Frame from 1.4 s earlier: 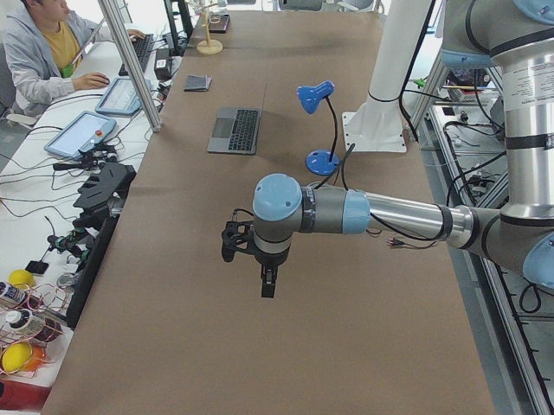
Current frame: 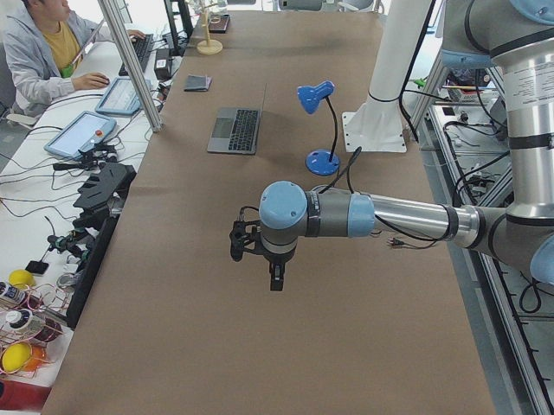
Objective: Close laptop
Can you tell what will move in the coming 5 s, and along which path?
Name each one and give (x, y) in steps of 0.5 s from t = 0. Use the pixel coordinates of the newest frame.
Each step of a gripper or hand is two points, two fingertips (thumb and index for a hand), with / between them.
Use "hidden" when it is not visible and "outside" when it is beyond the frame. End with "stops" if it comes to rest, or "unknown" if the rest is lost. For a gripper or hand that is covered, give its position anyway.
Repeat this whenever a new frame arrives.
left gripper: (276, 290)/(277, 286) (275, 285)/(275, 281) (271, 274)/(272, 270) (266, 262)/(268, 258) (267, 212)/(268, 209) (269, 165)/(270, 163) (275, 145)/(276, 143) (280, 126)/(281, 123) (273, 122)/(272, 119) (262, 121)/(260, 118) (243, 123)/(242, 121)
right gripper: outside outside outside outside outside (282, 45)/(282, 43) (284, 54)/(284, 52) (285, 64)/(285, 61) (279, 65)/(279, 63) (269, 68)/(269, 66) (252, 74)/(252, 72)

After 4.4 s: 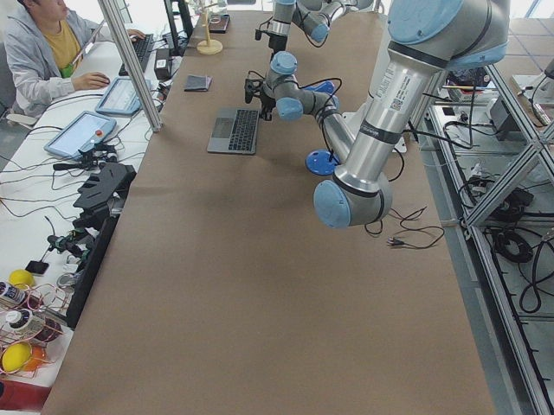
left gripper: (267, 120)/(265, 118) (248, 123)/(247, 120) (229, 126)/(229, 123) (220, 130)/(221, 128) (214, 133)/(215, 130) (221, 164)/(221, 161) (239, 224)/(235, 220) (256, 283)/(249, 279) (260, 306)/(254, 302) (256, 311)/(254, 307) (253, 310)/(252, 307)
right gripper: (274, 67)/(274, 64) (256, 73)/(256, 70) (239, 79)/(239, 76) (232, 76)/(234, 74) (228, 68)/(230, 67) (227, 59)/(231, 58) outside outside outside outside outside
hand on the left: (101, 78)/(110, 81) (101, 78)/(110, 81) (101, 78)/(110, 81) (101, 78)/(110, 81) (101, 78)/(110, 81) (103, 74)/(112, 77) (106, 66)/(115, 69) (109, 59)/(118, 61) (106, 60)/(115, 62) (100, 66)/(109, 67) (99, 71)/(108, 73)

